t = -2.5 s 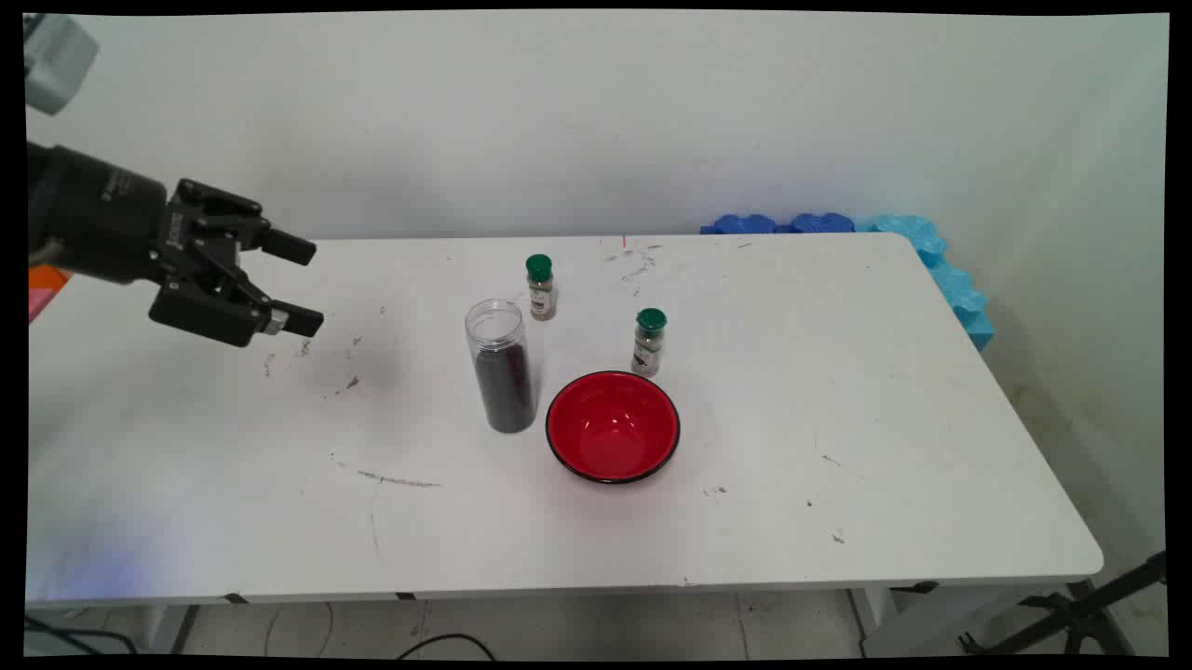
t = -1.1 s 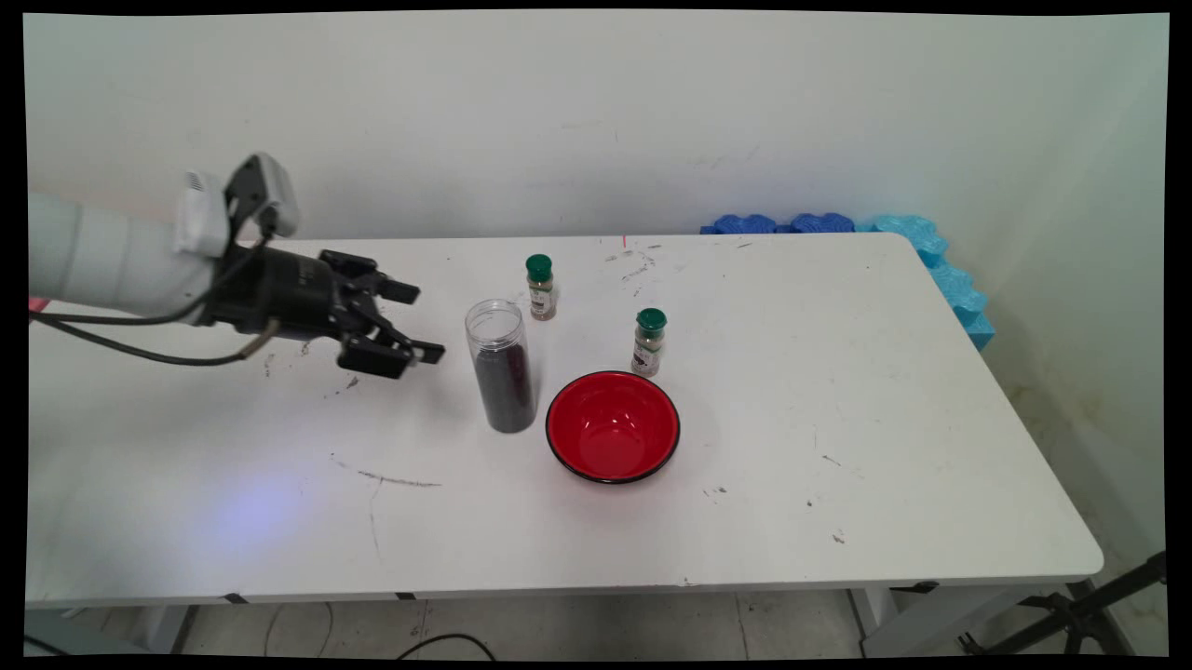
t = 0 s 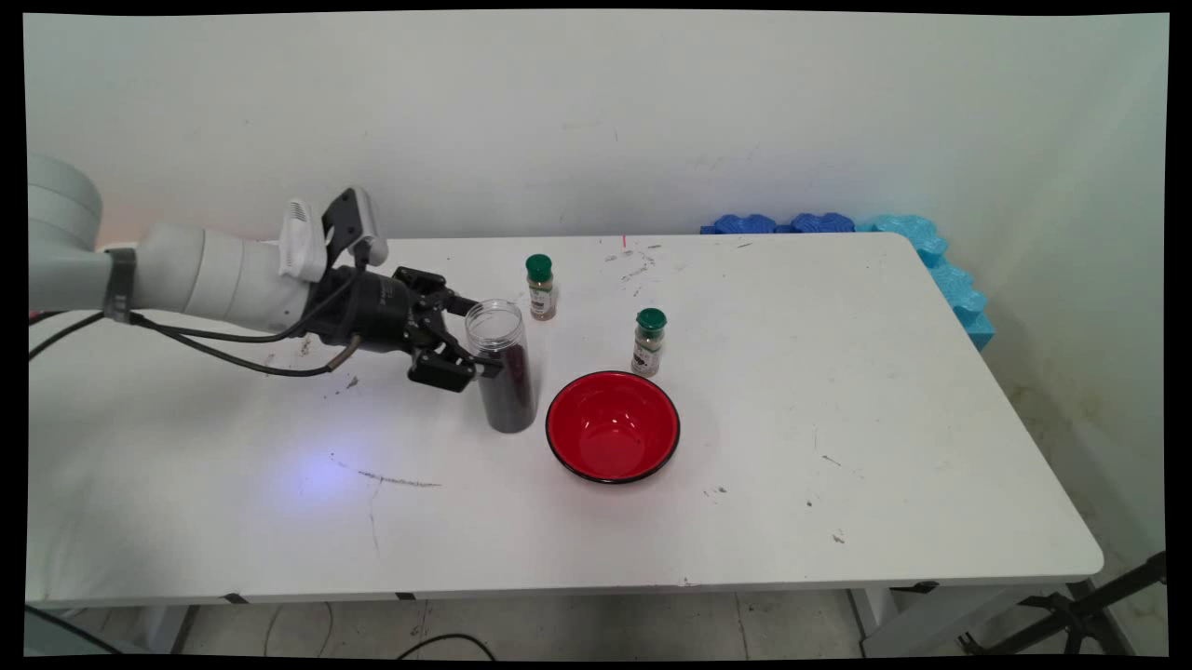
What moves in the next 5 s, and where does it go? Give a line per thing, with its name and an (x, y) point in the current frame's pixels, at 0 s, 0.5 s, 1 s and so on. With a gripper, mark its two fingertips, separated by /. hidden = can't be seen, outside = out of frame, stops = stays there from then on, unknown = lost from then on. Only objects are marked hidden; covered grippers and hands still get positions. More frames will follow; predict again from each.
clear jar of black grains: (501, 367) (504, 362) (490, 359) (445, 347) (395, 329) (402, 332) (438, 347) (495, 377) (538, 430) (572, 473) (581, 491)
black two-finger gripper: (501, 369)/(479, 311) (509, 364)/(495, 318) (499, 357)/(486, 316) (455, 345)/(440, 300) (400, 324)/(389, 274) (409, 321)/(399, 270) (448, 331)/(436, 281) (509, 359)/(492, 311) (555, 413)/(540, 368) (594, 455)/(578, 415) (603, 465)/(587, 434)

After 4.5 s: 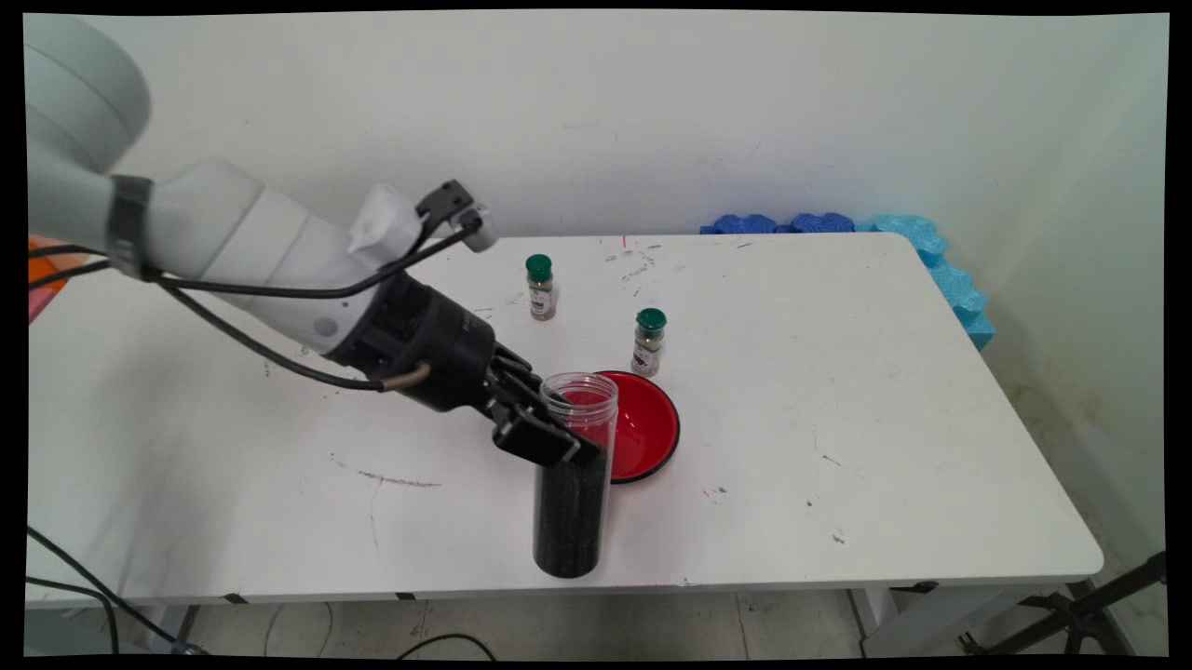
clear jar of black grains: (574, 475) (582, 492) (589, 497) (603, 498) (615, 497) (623, 489) (632, 475) (643, 460) (656, 446) (670, 431) (680, 419)
black two-finger gripper: (596, 456)/(579, 417) (604, 465)/(587, 434) (611, 458)/(594, 443) (622, 448)/(593, 448) (629, 440)/(591, 451) (631, 426)/(587, 451) (633, 410)/(584, 447) (638, 396)/(591, 440) (645, 384)/(604, 433) (652, 371)/(618, 426) (660, 364)/(625, 421)

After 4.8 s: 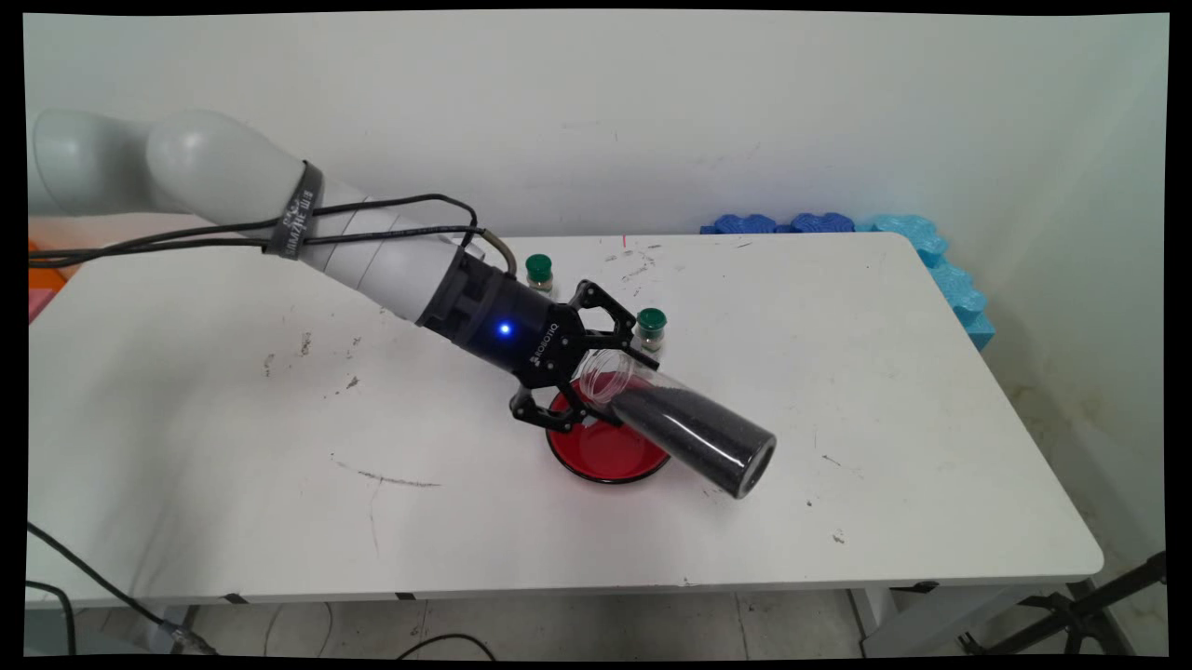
clear jar of black grains: (676, 423) (685, 414) (690, 407) (690, 401) (688, 395) (687, 392) (688, 387) (690, 381) (686, 377) (682, 384) (677, 399)
black two-finger gripper: (658, 367)/(622, 423) (663, 360)/(630, 420) (665, 355)/(634, 418) (664, 351)/(636, 414) (662, 347)/(637, 411) (659, 346)/(636, 409) (659, 343)/(637, 406) (661, 339)/(641, 403) (658, 338)/(637, 401) (654, 342)/(631, 406) (651, 350)/(624, 412)

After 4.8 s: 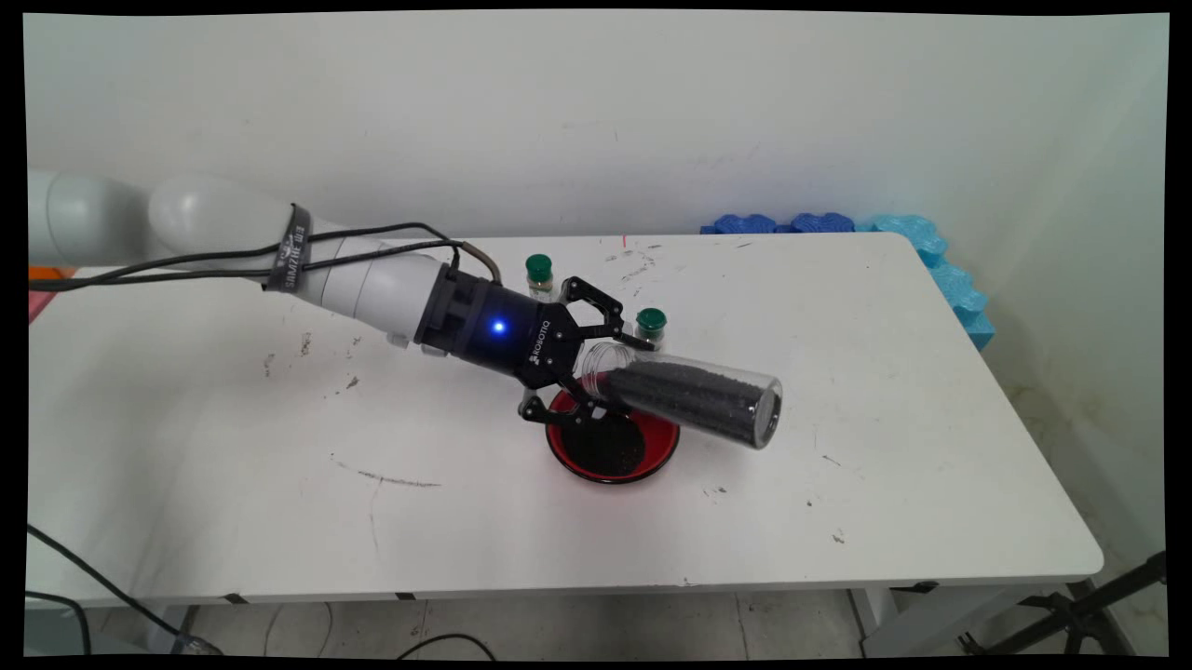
clear jar of black grains: (680, 393) (672, 408) (664, 424) (654, 428) (654, 412) (648, 378) (635, 339) (610, 293) (577, 250) (556, 231) (540, 226)
black two-finger gripper: (652, 348)/(628, 411) (650, 354)/(619, 412) (649, 360)/(611, 413) (646, 361)/(600, 408) (651, 353)/(603, 388) (652, 323)/(608, 347) (648, 288)/(615, 298) (626, 251)/(604, 244) (593, 226)/(577, 196) (568, 218)/(556, 172) (551, 216)/(538, 167)

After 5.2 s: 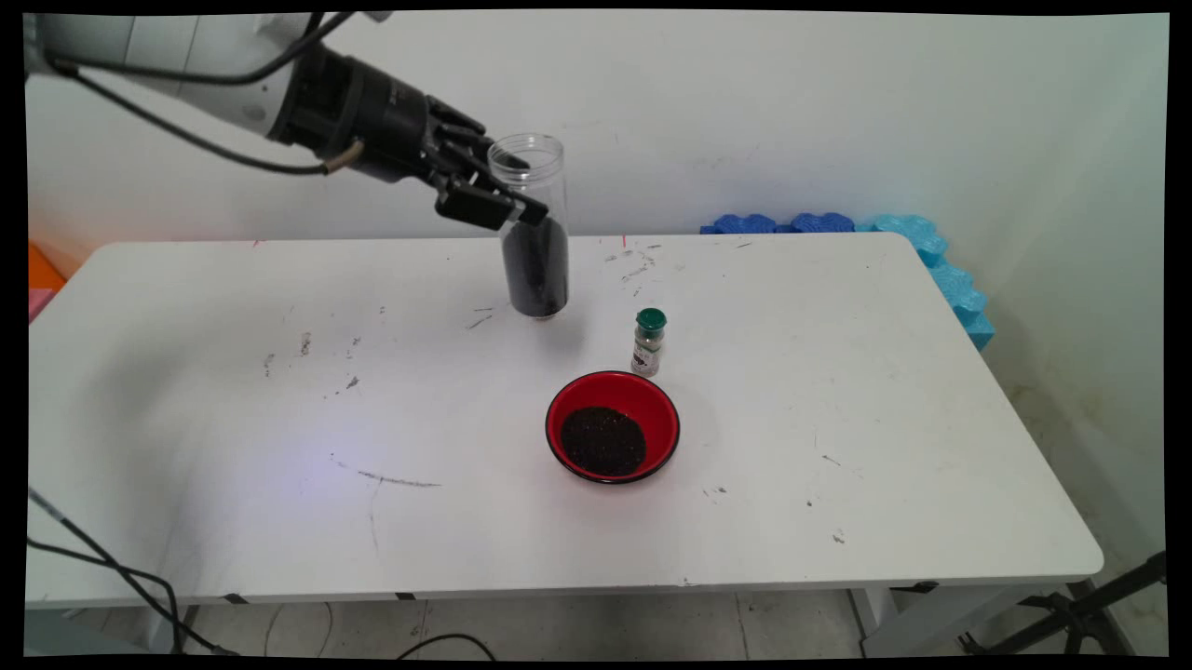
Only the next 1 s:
clear jar of black grains: (533, 225) (516, 266) (499, 306)
black two-finger gripper: (544, 216)/(531, 167) (526, 258)/(511, 213) (508, 300)/(490, 259)

